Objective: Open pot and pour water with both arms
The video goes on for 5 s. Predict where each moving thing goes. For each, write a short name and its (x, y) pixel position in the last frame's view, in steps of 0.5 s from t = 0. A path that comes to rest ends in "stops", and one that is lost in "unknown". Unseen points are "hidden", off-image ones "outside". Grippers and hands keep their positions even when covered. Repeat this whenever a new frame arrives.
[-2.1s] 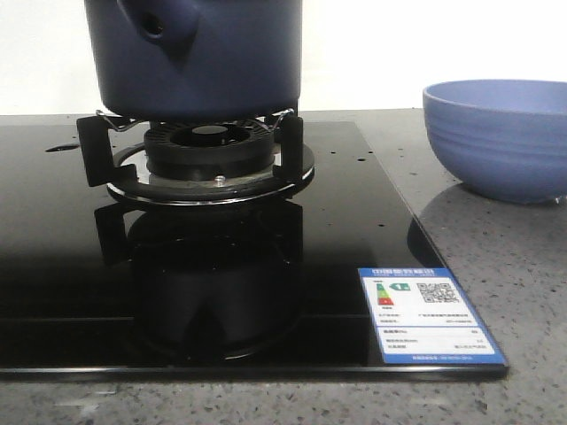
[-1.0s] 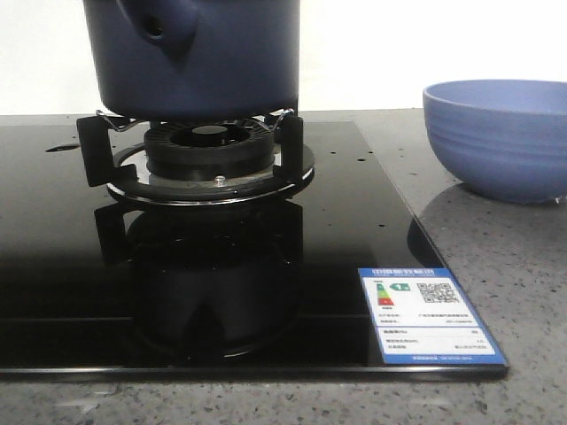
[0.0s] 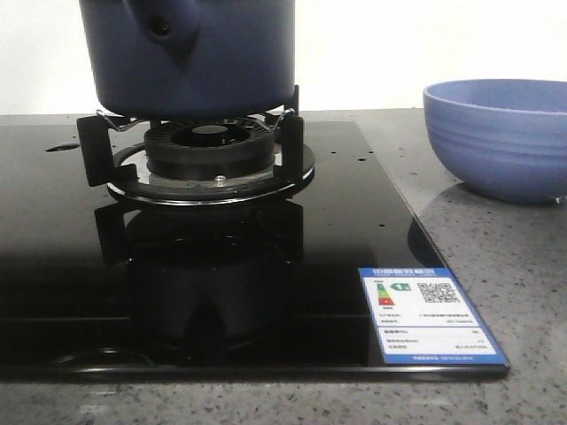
light blue ribbed bowl: (503, 140) (506, 139) (463, 55) hidden hidden hidden hidden hidden hidden hidden hidden

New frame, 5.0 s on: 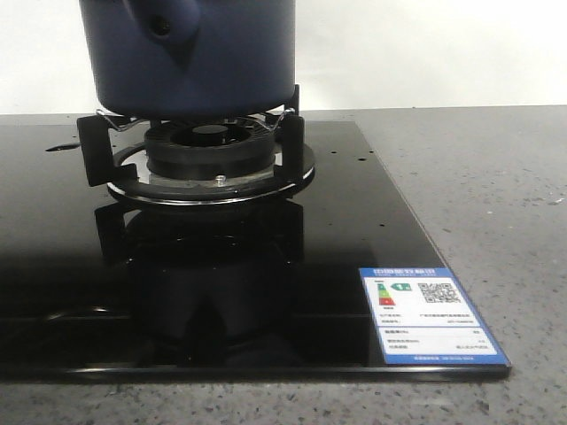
light blue ribbed bowl: hidden hidden (539, 75) (541, 118) (541, 131) (538, 133) stops

